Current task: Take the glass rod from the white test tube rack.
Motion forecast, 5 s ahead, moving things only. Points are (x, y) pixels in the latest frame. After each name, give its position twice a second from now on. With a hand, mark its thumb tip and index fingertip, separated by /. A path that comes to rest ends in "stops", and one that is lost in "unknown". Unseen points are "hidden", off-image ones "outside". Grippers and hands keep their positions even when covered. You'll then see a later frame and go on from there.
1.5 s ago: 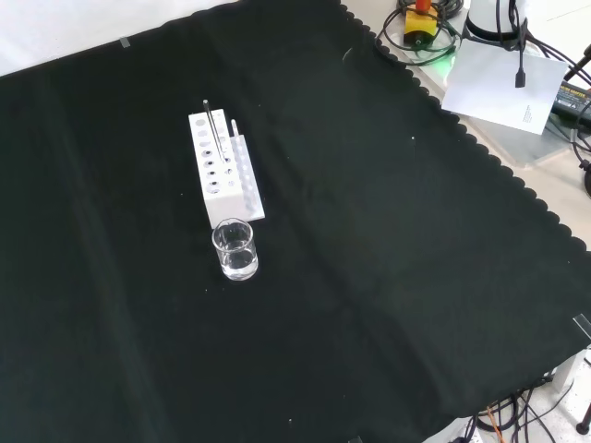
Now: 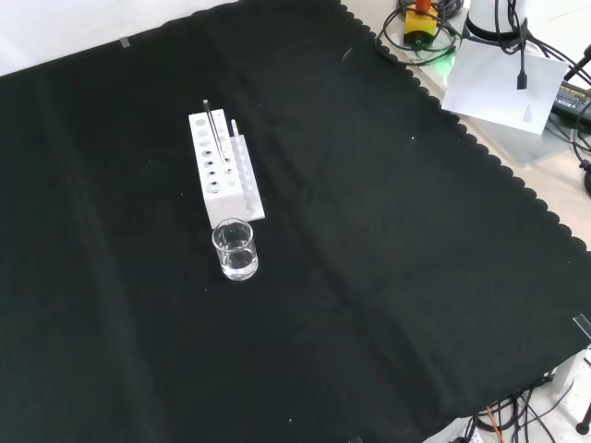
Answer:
white robot hand: outside outside outside outside (211, 58)/(138, 42) (215, 72)/(143, 60) (218, 85)/(147, 78) (221, 98)/(153, 96) (223, 108)/(163, 112) (218, 110)/(166, 114) (219, 114)/(183, 121)

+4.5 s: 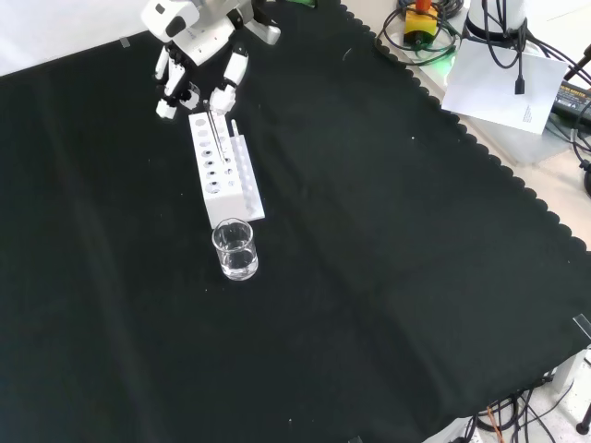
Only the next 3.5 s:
glass rod: (219, 144) (219, 144) (218, 144) (218, 144) (218, 144) (216, 136) (210, 119) (208, 105)
white robot hand: (218, 110)/(166, 114) (219, 114)/(183, 121) (216, 113)/(199, 121) (217, 119)/(199, 127) (217, 120)/(203, 127) (217, 106)/(204, 112) (216, 80)/(202, 86) (215, 59)/(201, 64)

